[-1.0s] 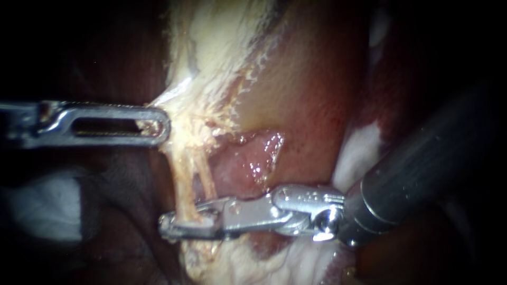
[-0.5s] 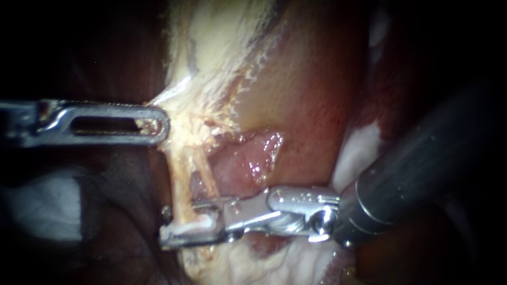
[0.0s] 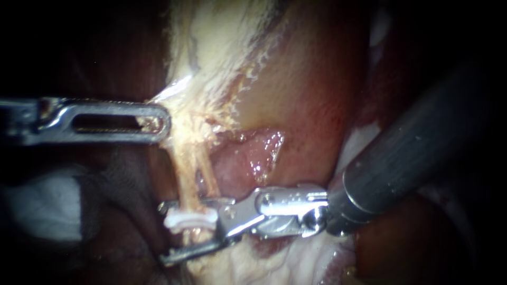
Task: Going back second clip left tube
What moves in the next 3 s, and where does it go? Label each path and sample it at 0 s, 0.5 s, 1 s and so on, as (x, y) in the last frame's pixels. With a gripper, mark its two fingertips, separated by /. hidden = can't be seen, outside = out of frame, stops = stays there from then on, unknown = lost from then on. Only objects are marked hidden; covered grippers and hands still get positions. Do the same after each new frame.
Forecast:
white surgical clip: (191, 219) (198, 215) (195, 220) (196, 220) (204, 222) (220, 225) (225, 225)
pale gallbladder with two tubes: (213, 76) (213, 76) (212, 77) (212, 77) (217, 78) (234, 80) (240, 79)
left gripper: (170, 123)/(166, 118) (169, 123)/(165, 118) (167, 124)/(163, 119) (168, 124)/(164, 119) (177, 131)/(173, 125) (215, 137)/(211, 132) (225, 137)/(221, 131)
right gripper: (161, 207)/(162, 260) (177, 197)/(181, 253) (242, 174)/(250, 234) (291, 152)/(300, 218) (311, 148)/(322, 213) (312, 148)/(323, 212) (311, 143)/(322, 209)

